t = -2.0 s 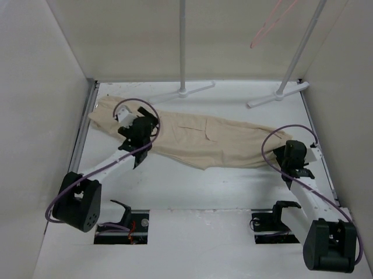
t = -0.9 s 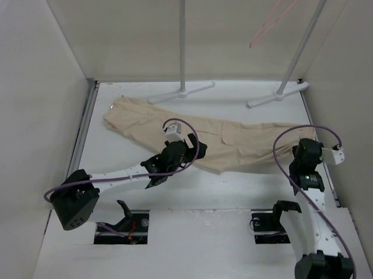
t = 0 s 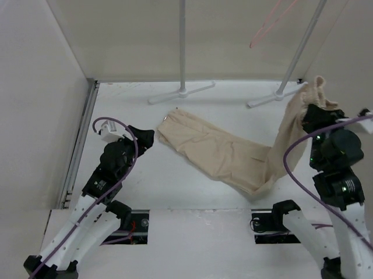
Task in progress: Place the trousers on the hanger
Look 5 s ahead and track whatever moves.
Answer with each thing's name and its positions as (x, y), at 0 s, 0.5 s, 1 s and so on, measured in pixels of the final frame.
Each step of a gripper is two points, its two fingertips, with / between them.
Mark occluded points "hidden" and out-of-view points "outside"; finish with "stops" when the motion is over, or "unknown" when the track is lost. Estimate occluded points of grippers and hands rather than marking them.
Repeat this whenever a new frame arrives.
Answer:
beige trousers: (242, 149) (213, 142) (197, 141) (197, 141) (197, 141) (198, 141) (191, 144) (192, 148) stops
robot's left gripper: (140, 140)/(153, 131) (128, 142)/(140, 132) (115, 143)/(126, 130) (149, 137)/(159, 131) (156, 122)/(164, 117) (157, 121)/(158, 120) (145, 123)/(146, 122) (124, 141)/(139, 128) (198, 165)/(213, 164) (209, 176)/(224, 175) (216, 179)/(225, 178)
robot's right gripper: (312, 104)/(313, 105) (211, 86)/(212, 86) (146, 112)/(161, 111) (214, 112)/(215, 112) (224, 155)/(236, 156) (212, 168)/(215, 168) (217, 176)/(219, 176) (230, 147)/(245, 152) (237, 140)/(248, 147) (236, 136)/(243, 142) (238, 139)/(240, 140)

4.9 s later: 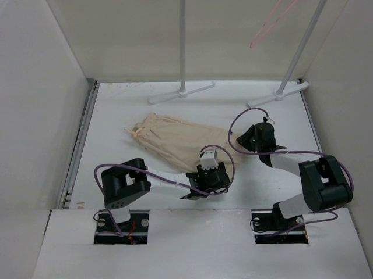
beige trousers: (190, 148) (189, 147) (189, 148) (191, 151) (188, 152) (176, 156) stops
robot's left gripper: (215, 179)/(227, 178) (214, 184)/(216, 183) (216, 187)/(228, 187) (194, 177)/(214, 177) (155, 131)/(159, 127) (131, 148)/(136, 142) (151, 148)/(159, 143) (138, 150)/(146, 143) (165, 146)/(173, 142) (177, 160)/(186, 159) (179, 163)/(188, 162)
robot's right gripper: (238, 139)/(240, 140) (239, 142)/(239, 142) (240, 135)/(244, 138) (245, 118)/(255, 125) (221, 144)/(222, 145) (215, 155)/(224, 157) (218, 168)/(224, 170) (217, 162)/(233, 165) (277, 44)/(287, 49) (268, 5)/(281, 14) (265, 6)/(265, 7)

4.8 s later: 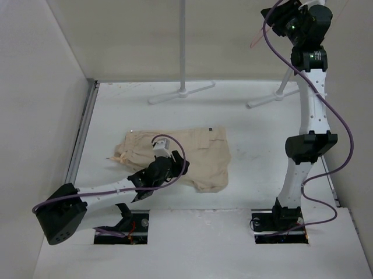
pink wire hanger: (277, 16) (273, 12) (269, 46) (251, 122) (246, 151) (239, 159) (234, 158) (228, 159) (229, 158) (228, 156) (224, 157)
robot's left gripper: (179, 163)/(188, 162) (179, 163)/(189, 163) (177, 159)/(187, 158) (204, 148)/(213, 148) (228, 154)/(238, 156) (229, 146)/(239, 148) (231, 144)/(235, 145) (219, 149)/(220, 149) (223, 146)/(225, 146) (220, 147)/(221, 147) (215, 147)/(216, 146)
robot's right gripper: (263, 11)/(267, 15) (268, 1)/(268, 1) (259, 57)/(259, 57) (239, 137)/(239, 137) (241, 157)/(241, 157) (231, 162)/(231, 162) (226, 163)/(226, 163) (234, 155)/(234, 155) (233, 151)/(233, 151) (221, 143)/(232, 146) (220, 145)/(228, 148)

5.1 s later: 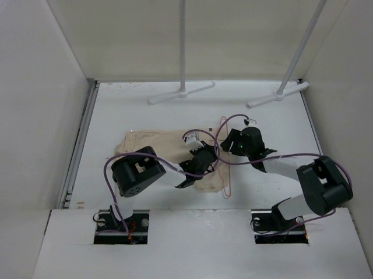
beige trousers: (177, 157) (177, 157) (177, 158) (201, 149) (204, 149) (203, 147) (209, 142) (210, 141) (213, 132) (211, 121) (209, 119)
pink wire hanger: (224, 158) (224, 158) (217, 157) (200, 152) (199, 153) (203, 147) (208, 134) (212, 132) (214, 125) (216, 118) (219, 111)
robot's left gripper: (215, 147)/(216, 146) (214, 147)/(215, 147) (207, 148)/(208, 148) (191, 144)/(192, 143) (199, 144)/(200, 144) (205, 136)/(207, 136) (212, 114)/(214, 115) (217, 110)/(219, 110) (219, 110)/(222, 111) (200, 97)/(221, 100) (180, 107)/(203, 112)
robot's right gripper: (221, 144)/(231, 147) (217, 145)/(225, 146) (220, 146)/(220, 146) (241, 132)/(241, 132) (237, 131)/(248, 136) (244, 124)/(256, 128) (213, 160)/(221, 156) (205, 144)/(215, 139) (194, 141)/(195, 140) (204, 135)/(204, 135) (210, 126)/(210, 126)

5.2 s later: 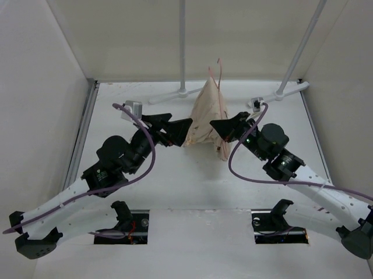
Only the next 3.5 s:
beige trousers: (209, 119) (234, 50) (272, 40) (270, 38) (284, 42) (283, 47) stops
pink wire hanger: (220, 108) (261, 41) (283, 22) (292, 17) (300, 20) (297, 29) (294, 32) (294, 32)
robot's left gripper: (170, 113)/(191, 119) (177, 156)/(197, 160) (181, 157)/(200, 160) (183, 158)/(201, 161) (183, 158)/(202, 160) (183, 158)/(202, 160) (172, 154)/(191, 153) (157, 152)/(177, 148)
robot's right gripper: (211, 120)/(211, 120) (250, 44)/(250, 44) (268, 16)/(268, 16) (288, 7)/(288, 7) (293, 11)/(293, 11) (292, 16)/(296, 22) (311, 26)/(323, 38) (255, 126)/(267, 133)

